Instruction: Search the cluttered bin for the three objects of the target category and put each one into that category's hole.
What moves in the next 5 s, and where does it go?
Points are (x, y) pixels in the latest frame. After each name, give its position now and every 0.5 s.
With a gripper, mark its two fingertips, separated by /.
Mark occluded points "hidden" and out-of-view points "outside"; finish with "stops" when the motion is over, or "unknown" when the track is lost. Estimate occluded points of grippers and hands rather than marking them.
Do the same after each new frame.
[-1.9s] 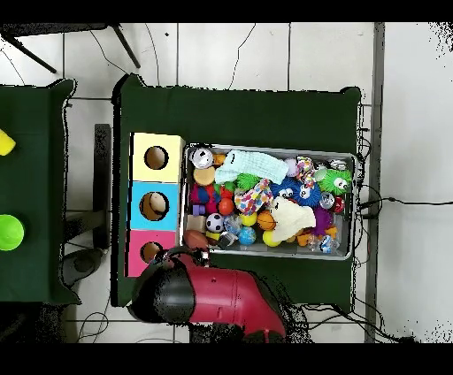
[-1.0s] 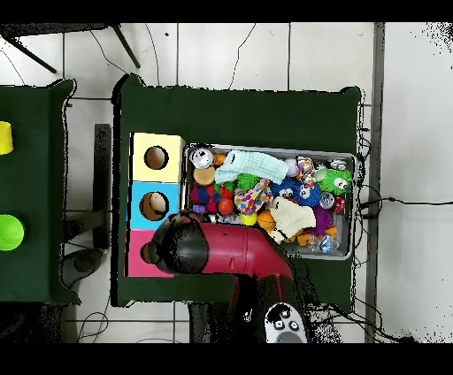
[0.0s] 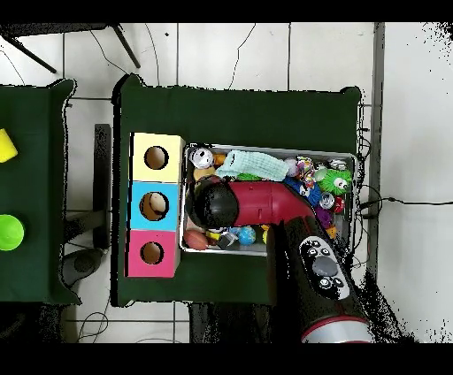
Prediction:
gripper: (207, 184)/(222, 181) (221, 178)/(235, 175) (243, 186)/(257, 183) (264, 184)/(278, 180) (279, 179)/(293, 175) (292, 177)/(305, 171) (303, 179)/(316, 173) (307, 184)/(320, 177) (298, 191)/(310, 183) (268, 187)/(279, 178) (258, 189)/(269, 181)

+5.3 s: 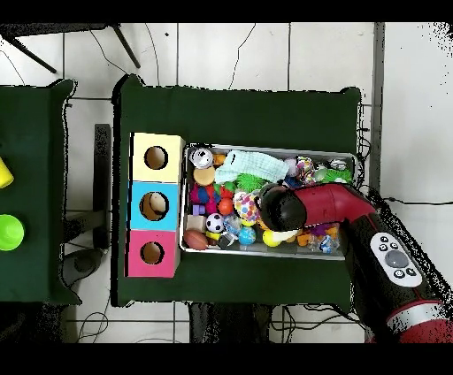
cream cloth: (291, 219) (291, 219) (291, 219) (291, 219) (291, 219) hidden (291, 219) (291, 219) (291, 219) (274, 219) (245, 215)
polka-dot cloth: (252, 205) (259, 206) (251, 204) (251, 204) (252, 202) (253, 202) (253, 202) (253, 202) (253, 202) (249, 198) (241, 191)
gripper: (265, 194)/(275, 186) (267, 203)/(278, 195) (259, 195)/(271, 187) (262, 196)/(274, 187) (266, 201)/(277, 192) (272, 207)/(282, 198) (276, 215)/(285, 206) (272, 222)/(281, 212) (278, 217)/(278, 217) (275, 216)/(275, 216) (237, 210)/(237, 210)

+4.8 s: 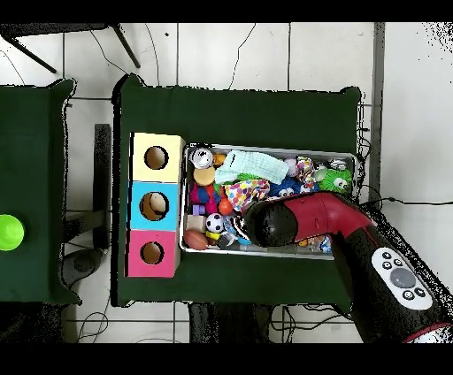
cream cloth: (258, 219) (225, 209) (210, 202) (205, 199) stops
polka-dot cloth: (246, 195) (232, 185) (222, 179) stops
gripper: (254, 213)/(254, 213) (221, 204)/(221, 204) (210, 190)/(210, 190) (208, 195)/(219, 186) (223, 199)/(234, 189) (245, 208)/(256, 199) (263, 200)/(275, 192) (276, 188)/(287, 180) (287, 185)/(297, 176) (292, 184)/(302, 174) (291, 190)/(300, 181)

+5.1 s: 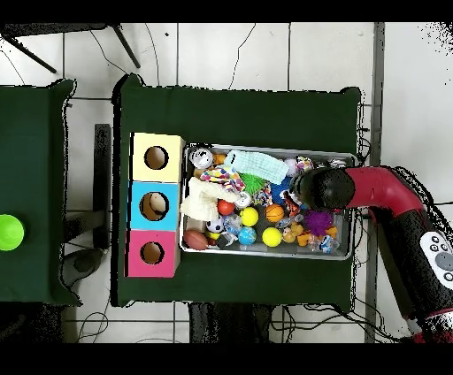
gripper: (290, 192)/(299, 183) (291, 200)/(299, 190) (295, 204)/(303, 195) (295, 207)/(303, 197) (295, 208)/(304, 198) (294, 208)/(303, 199) (291, 210)/(299, 200) (291, 212)/(300, 202) (292, 214)/(300, 204) stops

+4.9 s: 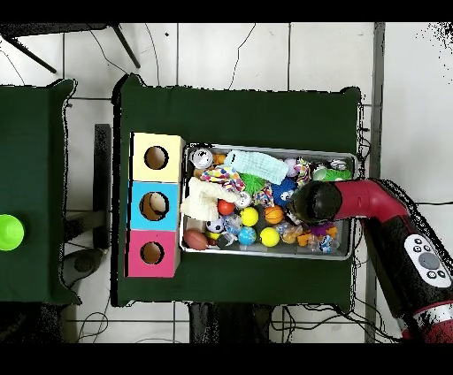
orange and black can: (292, 215) (291, 216) (290, 219) (282, 227) (265, 229) (243, 225) (225, 229) (213, 235) (204, 239) (193, 245) (184, 249)
blue spiky ball with eyes: hidden hidden hidden hidden hidden hidden hidden (235, 208) (227, 211) (215, 219) (205, 222)
small orange basketball: (273, 215) (273, 215) (272, 215) (269, 214) (266, 213) hidden hidden hidden hidden hidden (296, 221)
gripper: (289, 216)/(298, 206) (292, 210)/(293, 210) (292, 214)/(292, 213) (286, 222)/(286, 222) (267, 221)/(267, 221) (241, 214)/(241, 213) (224, 220)/(224, 219) (217, 227)/(217, 227) (208, 229)/(208, 229) (198, 236)/(199, 235) (189, 242)/(189, 241)

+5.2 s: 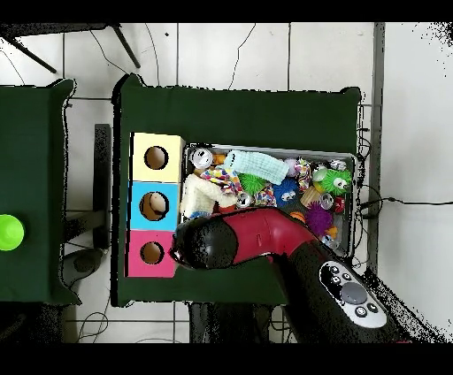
orange and black can: (180, 250) (171, 249) hidden hidden hidden hidden hidden hidden hidden hidden hidden
blue spiky ball with eyes: (201, 223) (196, 221) (192, 220) (190, 221) (189, 224) stops
gripper: (185, 238)/(186, 238) (175, 229)/(176, 229) (165, 233)/(165, 232) (159, 241)/(160, 241) (160, 255)/(160, 254) (160, 256)/(160, 256) (157, 255)/(157, 255) (151, 253)/(152, 253) stops

